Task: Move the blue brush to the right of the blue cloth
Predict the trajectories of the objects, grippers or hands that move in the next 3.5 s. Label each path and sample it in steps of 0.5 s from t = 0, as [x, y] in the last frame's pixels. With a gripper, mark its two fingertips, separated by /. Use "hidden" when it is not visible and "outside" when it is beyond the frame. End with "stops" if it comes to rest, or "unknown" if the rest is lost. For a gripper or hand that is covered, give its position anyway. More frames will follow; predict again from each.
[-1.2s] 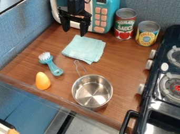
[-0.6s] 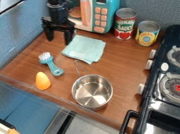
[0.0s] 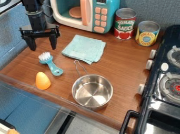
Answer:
blue brush with white bristles: [51, 64] [51, 64] [51, 64] [51, 63] [63, 57] [93, 48] [112, 55] [116, 59]
black robot gripper: [33, 51]/[54, 50] [35, 60]/[55, 55] [40, 67]/[57, 62] [41, 65]/[58, 60] [54, 57]/[71, 54] [84, 46]/[102, 47] [104, 53]/[121, 56] [107, 57]/[125, 60]

